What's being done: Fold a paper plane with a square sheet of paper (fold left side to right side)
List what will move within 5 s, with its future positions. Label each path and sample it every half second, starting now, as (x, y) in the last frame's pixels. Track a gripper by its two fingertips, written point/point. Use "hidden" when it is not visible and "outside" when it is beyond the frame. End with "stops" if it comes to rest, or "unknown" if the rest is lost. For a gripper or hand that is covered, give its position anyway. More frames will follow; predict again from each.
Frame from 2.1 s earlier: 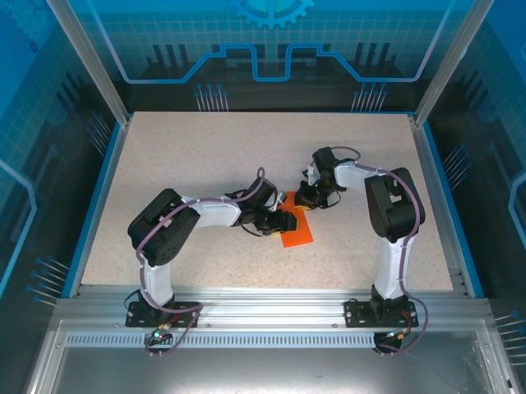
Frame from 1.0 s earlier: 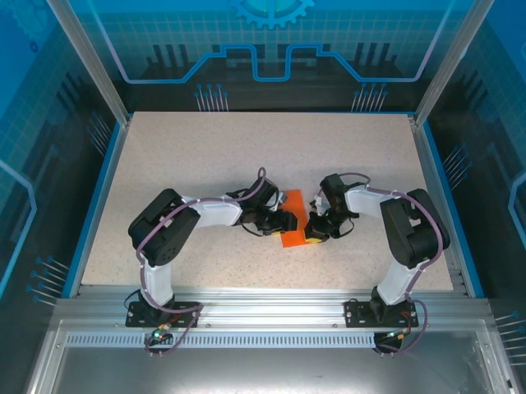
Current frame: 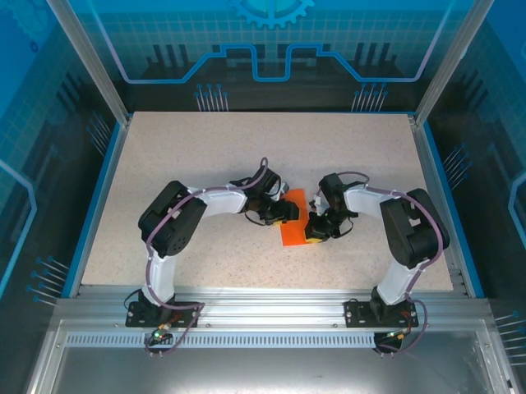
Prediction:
robot's left gripper: (284, 221)/(296, 219) (279, 203)/(291, 199) (273, 190)/(285, 186) (281, 205)/(293, 202) (283, 219)/(296, 216) stops
robot's right gripper: (308, 241)/(308, 241) (308, 240)/(308, 241) (307, 240)/(309, 240) (308, 202)/(319, 204) (306, 203)/(318, 204) (308, 203)/(320, 205) (304, 198)/(314, 201) (297, 192)/(308, 195) stops

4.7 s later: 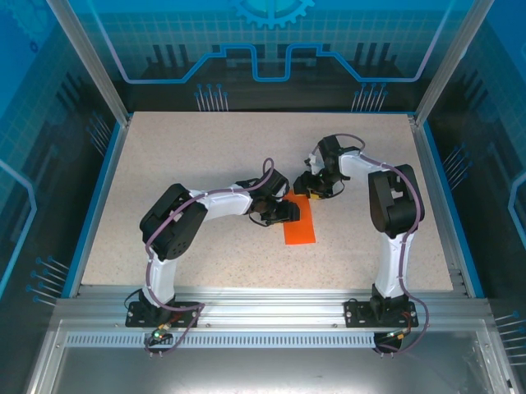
robot's left gripper: (283, 221)/(296, 220) (283, 221)/(296, 220) (282, 222)/(296, 220) (288, 220)/(303, 227) (302, 233)/(319, 246) (298, 231)/(314, 244) (303, 234)/(309, 238) (307, 236)/(308, 236) (302, 234)/(302, 235) (294, 228)/(295, 229) (288, 223)/(289, 223)
robot's right gripper: (295, 195)/(306, 197) (295, 196)/(305, 199) (298, 206)/(306, 209) (301, 210)/(307, 212) (300, 211)/(305, 213) (300, 211)/(304, 213) (300, 211)/(304, 213) (300, 211)/(304, 214) (317, 190)/(324, 194) (315, 233)/(316, 233) (310, 241)/(311, 241)

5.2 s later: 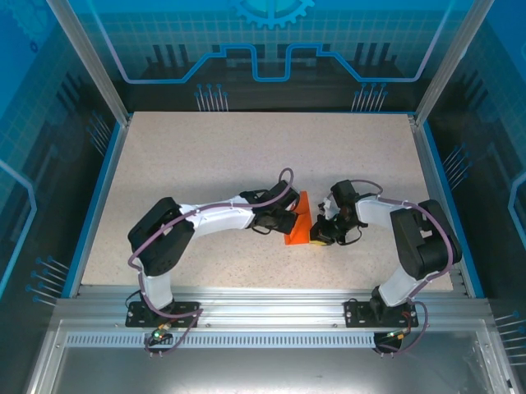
robot's right gripper: (310, 241)/(311, 241) (310, 241)/(311, 242) (310, 241)/(311, 242) (310, 241)/(311, 242) (310, 241)/(311, 242) (310, 241)/(311, 242) (308, 229)/(310, 230) (297, 214)/(298, 215) (297, 218)/(298, 219) stops

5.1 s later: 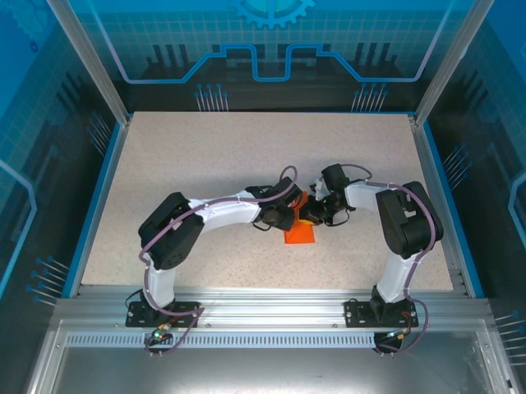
robot's left gripper: (281, 220)/(287, 222) (291, 224)/(299, 226) (293, 235)/(300, 237) (291, 239)/(298, 240) (288, 241)/(294, 243) (278, 252)/(283, 253) (291, 231)/(298, 233) (289, 237)/(295, 238) stops

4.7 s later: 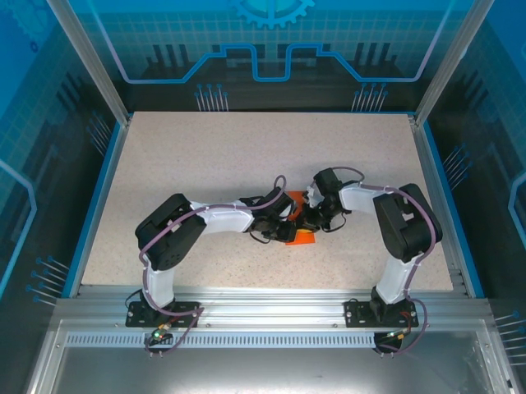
orange folded paper: (298, 218) (298, 217) (299, 214) (299, 213) (299, 213) (297, 213) (296, 213) (296, 213) (296, 212) (295, 211) (292, 190)
robot's left gripper: (288, 237)/(292, 238) (289, 236)/(292, 237) (286, 237)/(290, 238) (300, 229)/(304, 230) (291, 237)/(295, 238) (272, 245)/(278, 246) (278, 219)/(291, 219) (287, 219)/(289, 219) (283, 218)/(284, 218) (282, 218)/(285, 218) (256, 208)/(274, 205)
robot's right gripper: (297, 229)/(297, 230) (306, 220)/(307, 220) (308, 217)/(309, 218) (308, 216)/(309, 217) (308, 217)/(308, 217) (303, 215)/(306, 216) (305, 200)/(317, 205) (306, 212)/(317, 217) (297, 213)/(307, 219) (293, 210)/(301, 214) (295, 204)/(295, 204)

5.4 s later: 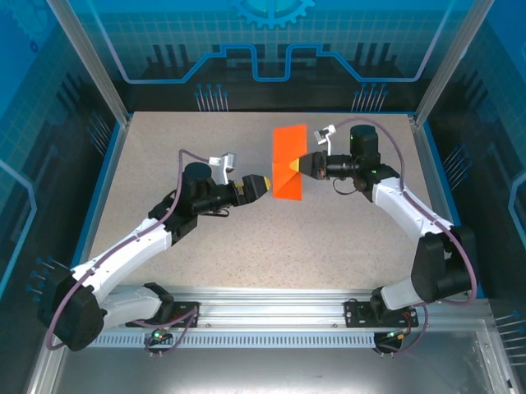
orange folded paper: (288, 163) (274, 157) (275, 161) (267, 181) (263, 208) (266, 210) (268, 212) stops
robot's left gripper: (252, 189)/(269, 183) (268, 182)/(273, 179) (268, 183)/(269, 182) (256, 208)/(259, 208) (258, 222)/(261, 224) (269, 221)/(291, 229) (234, 217)/(257, 210) (240, 217)/(258, 207) (245, 220)/(262, 211) (250, 219)/(266, 210) (259, 215)/(271, 207)
robot's right gripper: (291, 166)/(291, 166) (278, 161)/(278, 161) (282, 162)/(285, 163) (331, 192)/(345, 196) (345, 203)/(359, 208) (337, 202)/(350, 208) (281, 197)/(293, 199) (273, 197)/(284, 200) (277, 200)/(286, 201) stops

